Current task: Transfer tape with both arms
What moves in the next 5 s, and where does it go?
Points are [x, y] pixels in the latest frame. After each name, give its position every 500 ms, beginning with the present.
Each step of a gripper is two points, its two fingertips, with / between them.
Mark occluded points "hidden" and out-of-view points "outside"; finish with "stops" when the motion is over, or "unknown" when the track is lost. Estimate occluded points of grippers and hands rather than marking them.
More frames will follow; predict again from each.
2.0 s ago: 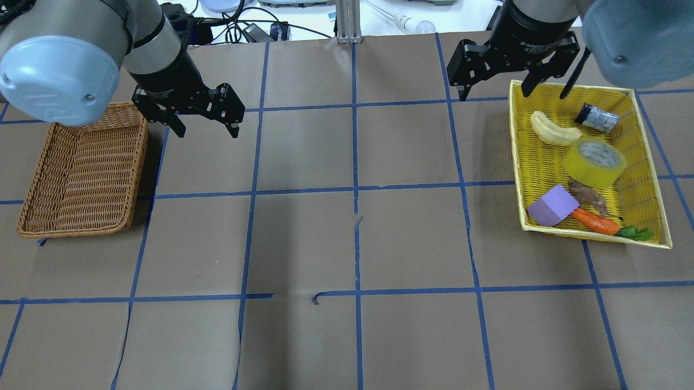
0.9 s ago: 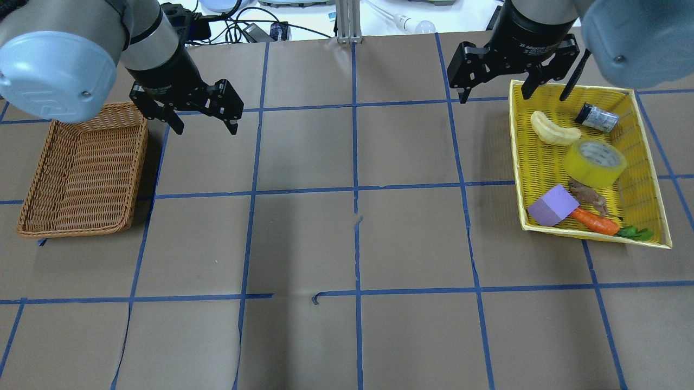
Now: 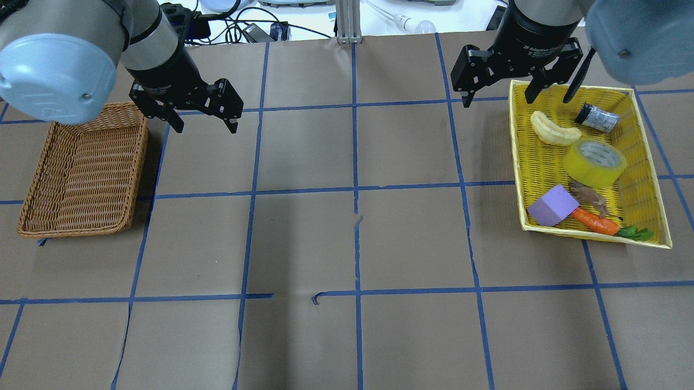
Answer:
yellow tape roll: [595, 164] [595, 164] [595, 164] [595, 164] [595, 164] [595, 164] [595, 164] [611, 156] [604, 118] [509, 112] [426, 129]
robot's right gripper: [468, 101]/[526, 98] [468, 101]/[526, 98] [507, 95]/[565, 93] [572, 116]/[616, 109] [573, 151]/[605, 137] [574, 167]/[602, 154] [577, 173]/[594, 165] [586, 164]/[593, 161] [584, 127]/[592, 123] [478, 112]/[487, 109] [379, 144]/[387, 141]

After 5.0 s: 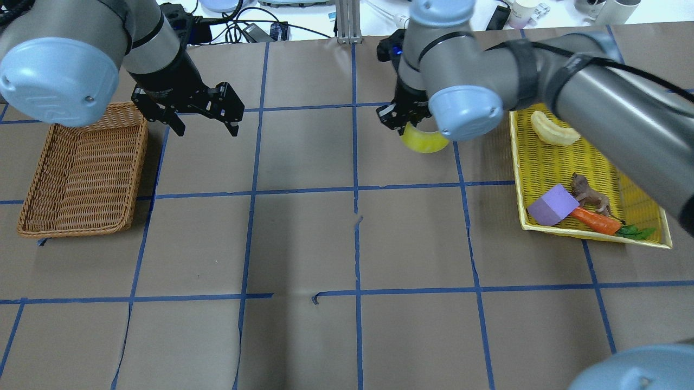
yellow tape roll: [426, 129] [367, 166] [358, 178] [358, 178] [358, 178] [358, 178] [358, 178] [358, 178] [358, 178] [356, 178] [345, 177]
robot's left gripper: [185, 132]/[234, 132] [185, 132]/[234, 132] [185, 132]/[234, 132] [180, 131]/[229, 131] [177, 132]/[226, 132] [180, 134]/[229, 133] [244, 152]/[289, 150] [302, 168]/[343, 164] [315, 174]/[352, 171] [322, 178]/[348, 176] [320, 176]/[329, 176]
robot's right gripper: [379, 144]/[387, 141] [340, 174]/[348, 172] [336, 183]/[346, 180] [331, 154]/[368, 143] [403, 122]/[453, 115] [464, 108]/[521, 105] [471, 94]/[530, 91] stops

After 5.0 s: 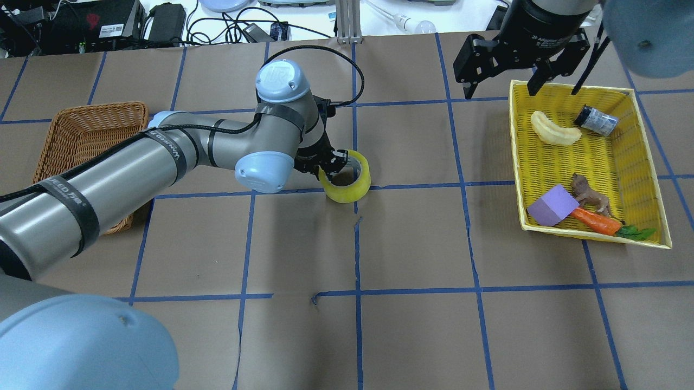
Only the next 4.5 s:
yellow tape roll: [345, 177] [266, 153] [176, 150] [106, 161] [92, 173] [95, 179] stops
robot's left gripper: [320, 176]/[329, 176] [245, 151]/[254, 152] [146, 144]/[156, 145] [81, 158]/[90, 159] [70, 173]/[78, 174] [74, 178]/[82, 179] [56, 161]/[78, 162] [86, 132]/[128, 129] [152, 136]/[196, 128] [164, 140]/[214, 136]

